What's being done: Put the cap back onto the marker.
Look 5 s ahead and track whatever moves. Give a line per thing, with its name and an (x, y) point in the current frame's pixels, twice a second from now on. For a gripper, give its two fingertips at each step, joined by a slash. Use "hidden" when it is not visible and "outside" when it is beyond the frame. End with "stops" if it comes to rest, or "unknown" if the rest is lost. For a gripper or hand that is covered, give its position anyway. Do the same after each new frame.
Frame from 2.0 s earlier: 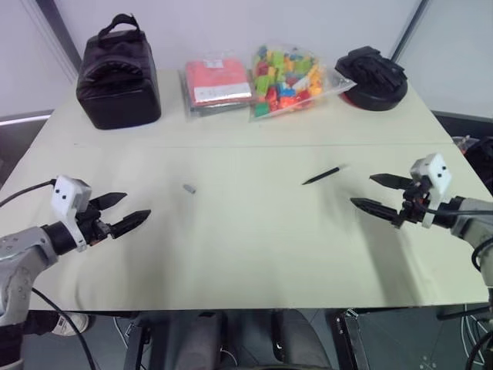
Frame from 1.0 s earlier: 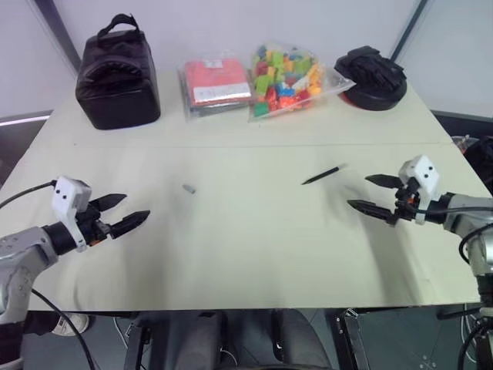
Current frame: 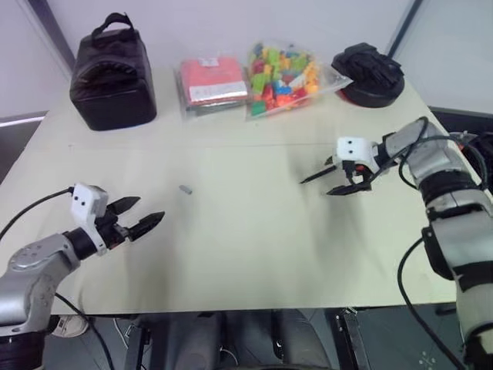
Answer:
black marker: (323, 174) (323, 174) (320, 176) (322, 182) (324, 187) (317, 193) (310, 198) stops
left gripper: (140, 198)/(165, 212) (146, 202)/(173, 214) (146, 200)/(173, 211) (150, 200)/(177, 211) (155, 200)/(182, 211) (155, 199)/(180, 212) (145, 194)/(170, 207) (141, 181)/(161, 203) (161, 181)/(177, 205) (167, 189)/(181, 214) (168, 193)/(183, 217)
right gripper: (324, 164)/(326, 193) (324, 164)/(325, 186) (317, 173)/(318, 177) (318, 177)/(319, 182) (319, 182)/(320, 187) (311, 190)/(311, 193) (307, 183)/(303, 208) (334, 140)/(319, 163) (320, 164)/(308, 188) (315, 180)/(306, 206) (304, 182)/(295, 207)

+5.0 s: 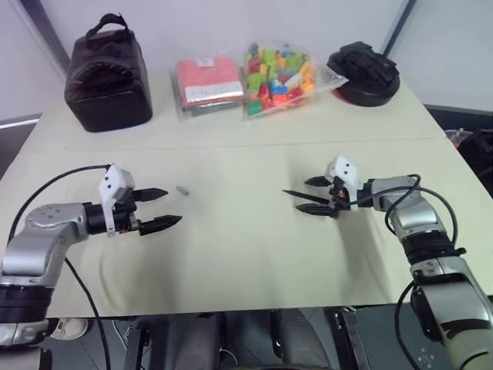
black marker: (310, 198) (313, 197) (306, 184) (299, 195) (296, 197) (298, 195) (298, 195) (299, 194) (303, 188) (310, 173) (295, 170)
small gray marker cap: (183, 190) (183, 190) (186, 189) (187, 189) (187, 189) (188, 190) (191, 192) (193, 192) (201, 184) (220, 162) (230, 166)
left gripper: (168, 193)/(183, 217) (167, 190)/(183, 215) (150, 160)/(165, 187) (175, 175)/(180, 202) (187, 181)/(188, 208) (189, 186)/(190, 210) (191, 190)/(191, 204) (195, 190)/(196, 199) (204, 182)/(205, 187) (223, 160)/(223, 165) (234, 163)/(234, 170)
right gripper: (304, 182)/(295, 207) (302, 193)/(301, 198) (295, 180)/(294, 186) (286, 189)/(286, 196) (283, 191)/(283, 198) (285, 189)/(285, 196) (285, 189)/(284, 196) (286, 188)/(285, 195) (289, 183)/(289, 189) (297, 169)/(296, 175) (283, 166)/(283, 173)

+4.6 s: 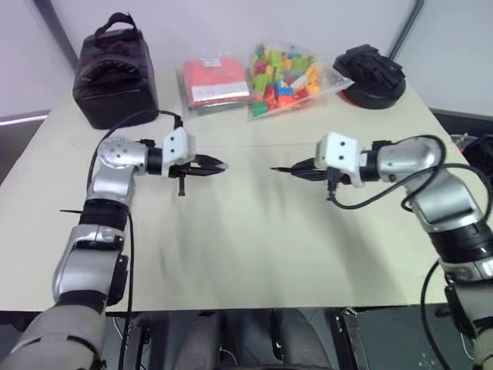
black marker: (304, 171) (293, 170) (282, 169) (282, 169) (280, 168) (281, 169) (281, 169) (281, 171) (281, 173) stops
small gray marker cap: (221, 166) (232, 166) (243, 166) (243, 166) (243, 166) (243, 167) (243, 166) (245, 168) (247, 171) (249, 174) (255, 174)
left gripper: (224, 163)/(225, 170) (236, 163)/(237, 170) (248, 163)/(249, 170) (248, 163)/(249, 170) (247, 163)/(249, 170) (247, 164)/(249, 170) (247, 163)/(248, 170) (249, 165)/(250, 172) (252, 168)/(252, 175) (254, 171)/(254, 177) (259, 171)/(259, 177)
right gripper: (291, 167)/(290, 173) (282, 166)/(281, 172) (272, 165)/(271, 171) (272, 165)/(271, 171) (270, 164)/(270, 170) (271, 164)/(270, 171) (271, 165)/(270, 171) (271, 167)/(270, 173) (271, 170)/(270, 175) (271, 173)/(270, 178) (274, 173)/(274, 179)

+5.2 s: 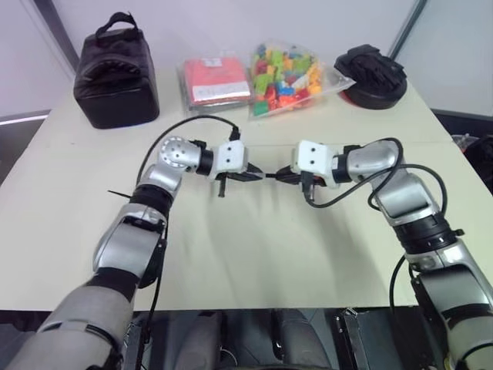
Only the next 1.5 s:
black marker: (283, 177) (288, 178) (292, 180) (306, 178)
small gray marker cap: (258, 175) (262, 176) (266, 178) (280, 176)
left gripper: (263, 172)/(263, 178) (265, 165)/(264, 179) (267, 158)/(266, 181) (256, 150)/(255, 179)
right gripper: (276, 173)/(275, 179) (279, 174)/(278, 180) (282, 176)/(282, 182) (297, 174)/(297, 180)

